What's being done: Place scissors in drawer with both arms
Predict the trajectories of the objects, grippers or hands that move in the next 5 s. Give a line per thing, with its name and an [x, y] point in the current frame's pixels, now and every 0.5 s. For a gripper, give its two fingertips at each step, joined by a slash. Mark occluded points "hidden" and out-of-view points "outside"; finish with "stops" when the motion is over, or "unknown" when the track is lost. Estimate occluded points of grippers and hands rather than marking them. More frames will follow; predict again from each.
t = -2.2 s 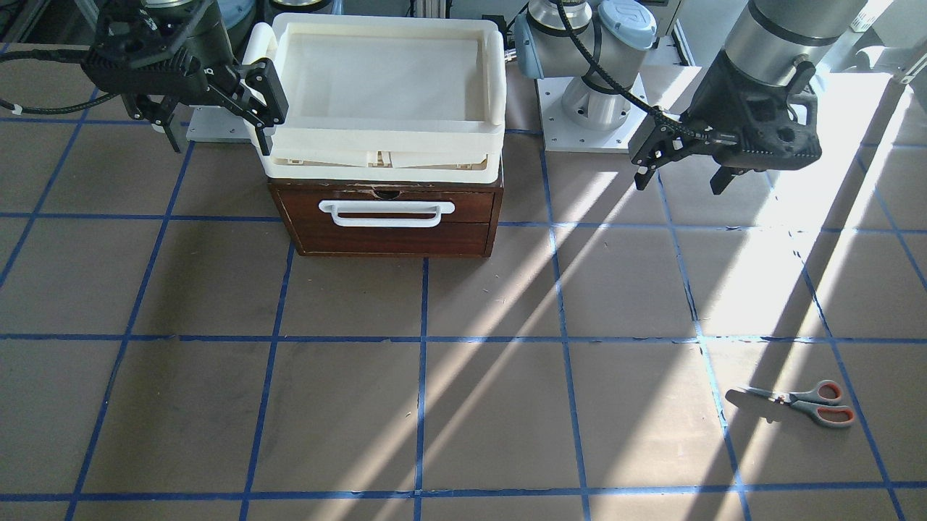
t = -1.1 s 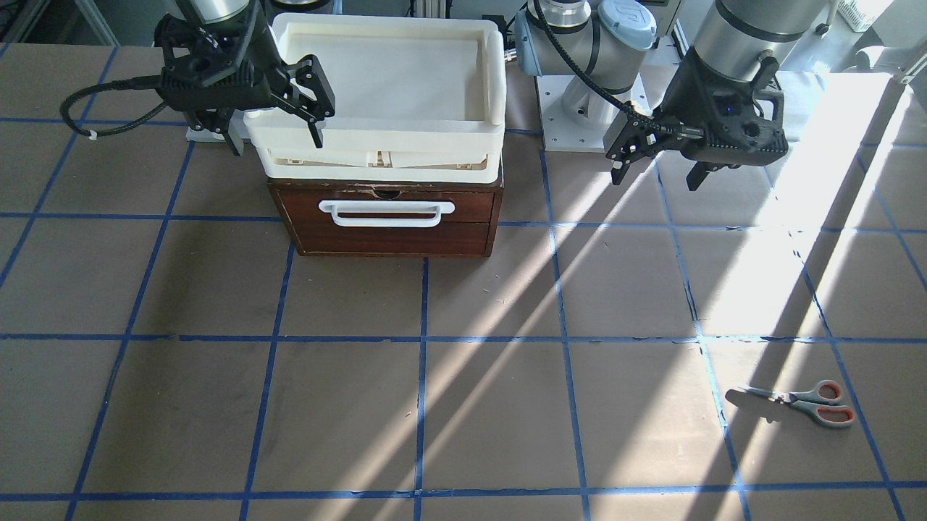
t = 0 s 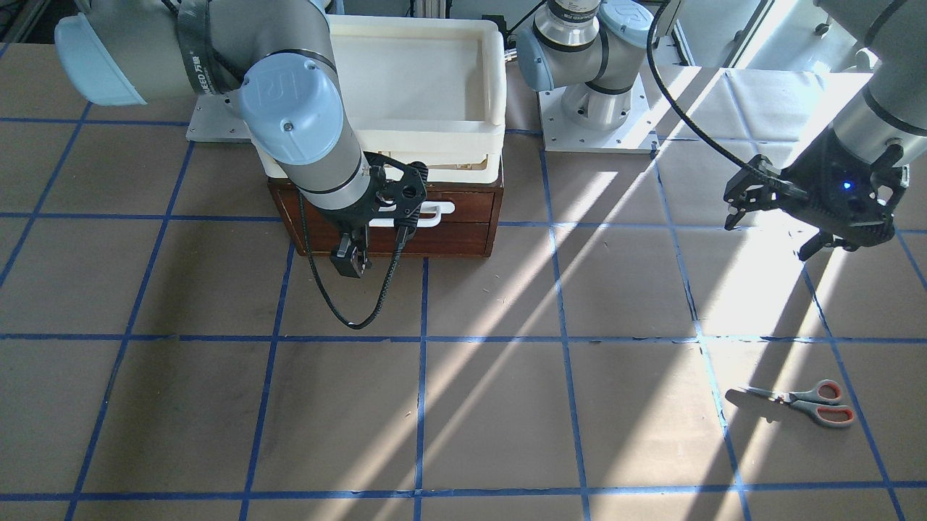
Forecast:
wooden drawer with white handle: [387, 205] [387, 205] [387, 205] [386, 213] [385, 223] [384, 232] [383, 243] [381, 254] stops
robot's left gripper: [796, 256]/[729, 228] [835, 301]/[776, 259] [850, 352]/[809, 299] [843, 390]/[817, 336] [824, 413]/[808, 361] [810, 421]/[799, 373] [801, 421]/[791, 377] [799, 421]/[790, 378] [798, 422]/[790, 381] [796, 411]/[793, 394] [804, 413]/[800, 395]
robot's right gripper: [380, 204]/[366, 261] [387, 213]/[387, 267] [386, 216]/[390, 267] [385, 227]/[390, 268] [379, 244]/[382, 281] [377, 278]/[379, 316] [371, 303]/[374, 341] [372, 322]/[375, 360] [372, 334]/[376, 372] [372, 338]/[376, 377] [368, 310]/[372, 370]

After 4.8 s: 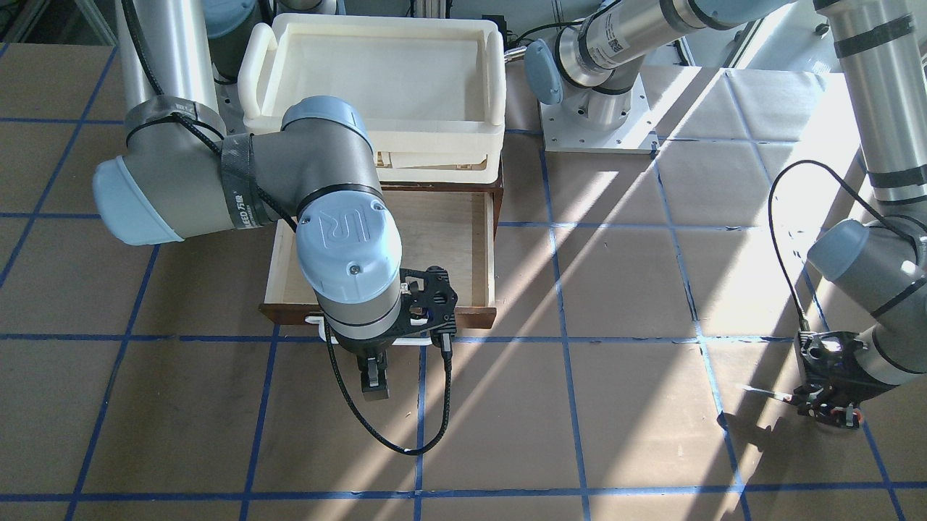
scissors with orange and grey handles: [813, 402] [790, 392] [767, 381] [695, 355] [618, 325] [544, 294] [470, 264] [453, 258] [439, 253] [432, 254] [432, 262]
robot's left gripper: [801, 412]/[797, 395] [798, 409]/[795, 390] [763, 392]/[760, 373] [687, 366]/[685, 345] [594, 333]/[594, 312] [515, 303]/[518, 284] [458, 274]/[462, 256] [424, 257]/[430, 240] [421, 256]/[427, 239] [420, 260]/[427, 240] [417, 262]/[427, 229]
robot's right gripper: [371, 326]/[375, 375] [360, 275]/[355, 336] [299, 181]/[261, 237] [293, 126]/[225, 153] [295, 107]/[221, 113] [293, 102]/[219, 101] stops

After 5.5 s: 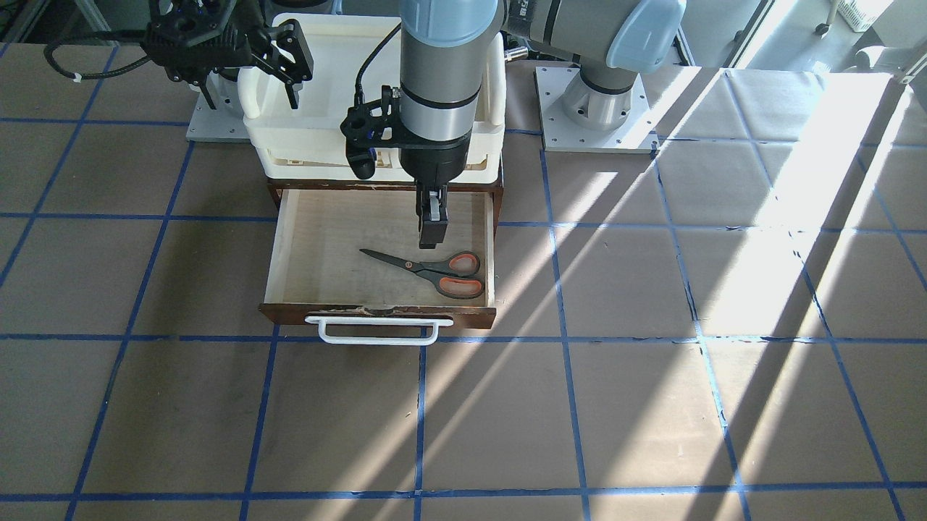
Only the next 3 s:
robot's left gripper: [427, 246]/[424, 214] [493, 233]/[451, 196] [596, 229]/[526, 206] [674, 227]/[602, 217] [687, 220]/[616, 214] [684, 193]/[615, 193] [679, 177]/[610, 175]
robot's right gripper: [294, 103]/[220, 103] [294, 103]/[220, 103] [294, 103]/[220, 102] [294, 104]/[221, 103] [286, 112]/[211, 110] [257, 121]/[181, 115] [256, 122]/[180, 116]

